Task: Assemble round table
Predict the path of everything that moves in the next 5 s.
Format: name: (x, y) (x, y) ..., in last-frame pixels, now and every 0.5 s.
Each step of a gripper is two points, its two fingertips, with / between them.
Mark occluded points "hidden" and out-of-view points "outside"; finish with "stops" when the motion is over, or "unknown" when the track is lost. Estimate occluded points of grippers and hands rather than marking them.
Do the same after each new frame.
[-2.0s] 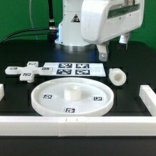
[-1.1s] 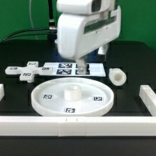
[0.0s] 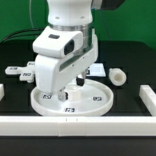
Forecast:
white round tabletop: (72, 97) (72, 97) (72, 97) (72, 97) (79, 98) (91, 99) (104, 100) stops
gripper: (65, 99)/(79, 86) (65, 97)/(79, 84) (65, 98)/(79, 86) (65, 101)/(79, 88) (68, 98)/(76, 90) (79, 100)/(87, 91) (102, 100)/(107, 92) (100, 103)/(108, 90) (91, 87)/(102, 77) (95, 74)/(112, 67) (92, 73)/(113, 67)

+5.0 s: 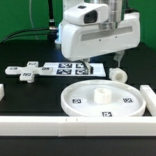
white cylindrical table leg: (118, 76) (118, 76) (118, 76) (118, 76) (118, 76) (118, 76) (117, 76) (116, 74) (114, 65) (118, 59) (122, 54)
gripper: (92, 73)/(113, 67) (100, 72)/(125, 71) (102, 69)/(127, 68) (104, 68)/(128, 67) (104, 68)/(128, 68) (105, 75)/(128, 74) (105, 76)/(127, 76) (108, 76)/(122, 76) (107, 59)/(122, 56) (109, 61)/(124, 58) (115, 57)/(131, 53)

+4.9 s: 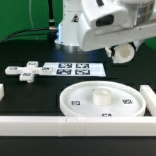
white round tabletop: (103, 101) (103, 101) (103, 101) (103, 101) (103, 101) (103, 101) (103, 101) (103, 101) (102, 101) (93, 101) (93, 101)
white cylindrical table leg: (123, 53) (121, 58) (112, 59) (109, 61) (106, 64) (104, 66) (105, 71) (107, 73) (105, 76) (96, 79) (94, 80)
gripper: (114, 54)/(131, 50) (113, 57)/(130, 54) (103, 54)/(121, 52) (84, 53)/(102, 54) (87, 56)/(105, 56) (94, 58)/(111, 58) (97, 63)/(114, 62) (99, 65)/(116, 64) (98, 71)/(114, 70) (87, 72)/(104, 72) (80, 68)/(108, 68)

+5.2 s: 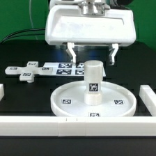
white round tabletop: (93, 101) (93, 101) (93, 101) (93, 101) (93, 101) (93, 101) (96, 101) (100, 101) (102, 101) (104, 102) (104, 102)
white cylindrical table leg: (94, 80) (94, 80) (94, 80) (93, 80) (93, 80) (95, 80) (97, 79) (100, 79) (102, 80) (104, 81) (105, 81)
gripper: (79, 64)/(107, 64) (79, 61)/(107, 61) (86, 68)/(113, 64) (84, 71)/(111, 65) (74, 73)/(101, 68) (89, 71)/(106, 67) (90, 70)/(107, 67) (90, 69)/(107, 69) (101, 67)/(111, 70) (101, 67)/(112, 72) (101, 66)/(124, 69)

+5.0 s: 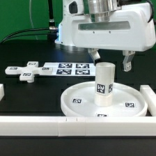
gripper: (101, 66)/(124, 69) (97, 69)/(126, 68) (95, 72)/(124, 67) (98, 74)/(120, 67) (102, 75)/(114, 67) (104, 76)/(105, 68) (107, 77)/(97, 70) (110, 78)/(100, 70) (107, 77)/(101, 72) (104, 77)/(103, 72) (100, 77)/(109, 72)

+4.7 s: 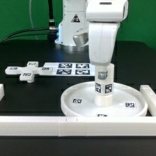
gripper: (103, 77)/(105, 72) (98, 77)/(110, 73) (98, 76)/(114, 73) (95, 76)/(114, 75) (97, 74)/(113, 76) (100, 73)/(112, 77) (103, 73)/(108, 78) (101, 72)/(112, 79) (94, 75)/(116, 77) (95, 75)/(124, 73) (97, 76)/(124, 72)

